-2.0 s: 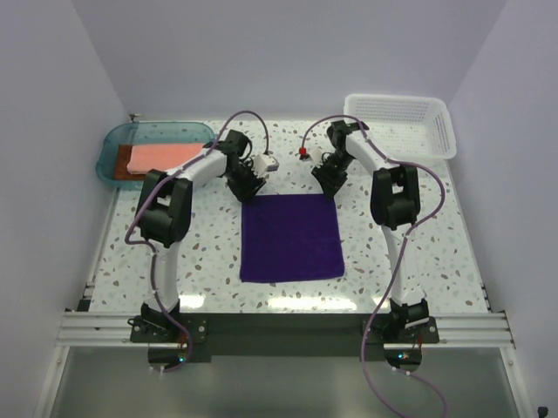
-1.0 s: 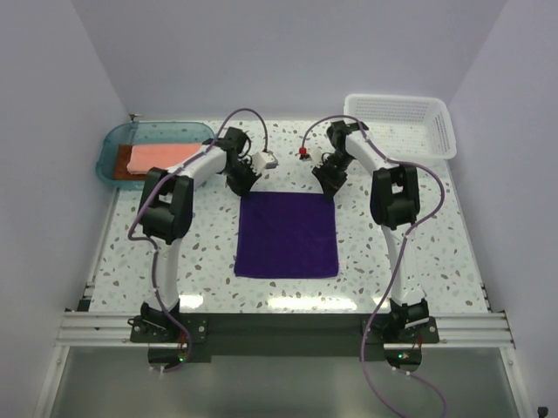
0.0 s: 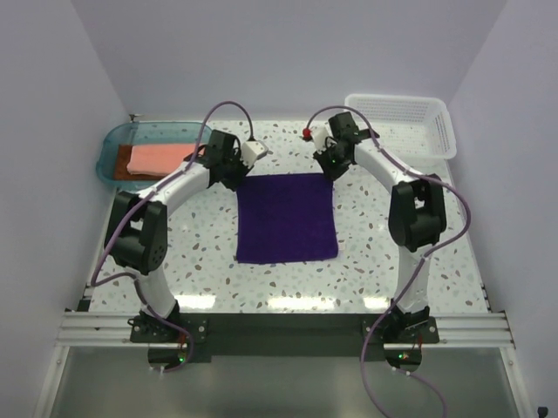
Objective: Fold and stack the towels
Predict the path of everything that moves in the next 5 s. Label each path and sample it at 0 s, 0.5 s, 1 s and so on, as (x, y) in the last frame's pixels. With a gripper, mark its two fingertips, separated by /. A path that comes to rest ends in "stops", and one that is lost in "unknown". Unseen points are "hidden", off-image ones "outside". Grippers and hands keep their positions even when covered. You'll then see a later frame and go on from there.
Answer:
purple towel: (286, 219) (293, 210) (295, 219) (295, 224) (295, 228) stops
robot's left gripper: (240, 181)/(240, 181) (245, 179)/(245, 179) (244, 200)/(244, 200) (246, 216)/(246, 216) (247, 219)/(247, 219) (247, 232)/(247, 232) (247, 234)/(247, 234) (242, 239)/(247, 241) (238, 228)/(256, 234) (254, 245)/(260, 246) (244, 250)/(252, 250)
robot's right gripper: (328, 179)/(328, 178) (335, 172)/(335, 172) (340, 190)/(341, 189) (342, 207)/(343, 206) (343, 208)/(344, 208) (342, 221)/(343, 221) (341, 222)/(341, 222) (336, 232)/(341, 230) (329, 229)/(338, 226) (331, 235)/(338, 235) (338, 239)/(346, 239)

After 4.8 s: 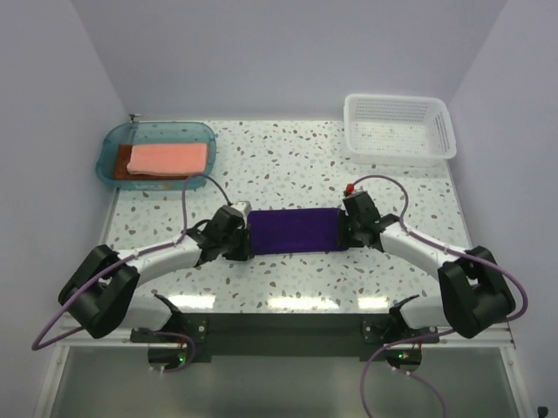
robot's left gripper: (248, 254)/(253, 254) (251, 214)/(263, 215) (242, 236)/(253, 237) (231, 253)/(246, 253) (251, 232)/(259, 231) (242, 247)/(255, 246) (205, 219)/(233, 214) (175, 232)/(204, 223) (172, 232)/(200, 223) (183, 235)/(211, 226) (227, 236)/(250, 224)
robot's right gripper: (336, 242)/(344, 242) (337, 210)/(341, 210) (332, 220)/(337, 220) (330, 231)/(336, 231) (326, 244)/(331, 243) (333, 244)/(338, 243) (300, 233)/(318, 227) (245, 252)/(256, 243) (245, 252)/(254, 243) (257, 248)/(257, 248) (254, 242)/(255, 242)

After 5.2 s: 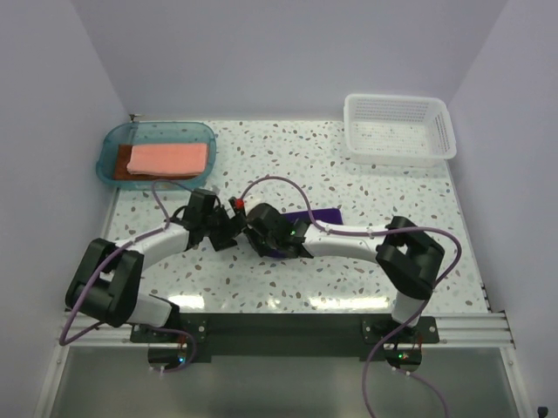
purple towel: (295, 233) (289, 231) (268, 209) (201, 156) (192, 155) (181, 155) (172, 159) (169, 161) (164, 162) stops
robot's left gripper: (237, 243)/(257, 228) (254, 239)/(256, 238) (240, 192)/(241, 192) (169, 129)/(169, 129) (155, 141)/(155, 141) (143, 143)/(143, 143) (133, 153)/(133, 153) (128, 155)/(128, 155) (122, 156)/(125, 155) (108, 157)/(134, 147) (170, 144)/(174, 143)
robot's right gripper: (254, 245)/(254, 245) (252, 246)/(252, 245) (248, 244)/(272, 227) (277, 243)/(302, 225) (285, 245)/(310, 226) (285, 243)/(310, 224) (289, 242)/(313, 222) (290, 241)/(315, 221) (292, 239)/(317, 220) (301, 230)/(327, 213) (318, 219)/(349, 207)

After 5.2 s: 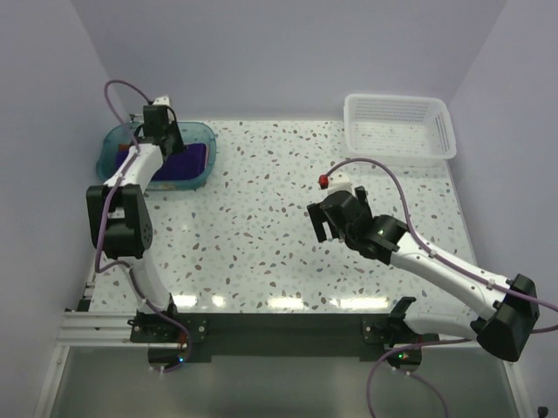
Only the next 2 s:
robot's left gripper: (180, 146)/(181, 146) (199, 158)/(199, 158) (195, 155)/(202, 154) (152, 174)/(184, 166) (127, 214)/(160, 202)
robot's right gripper: (321, 224)/(352, 212) (322, 224)/(352, 212) (325, 222)/(356, 211) (362, 209)/(399, 208) (388, 221)/(425, 224)

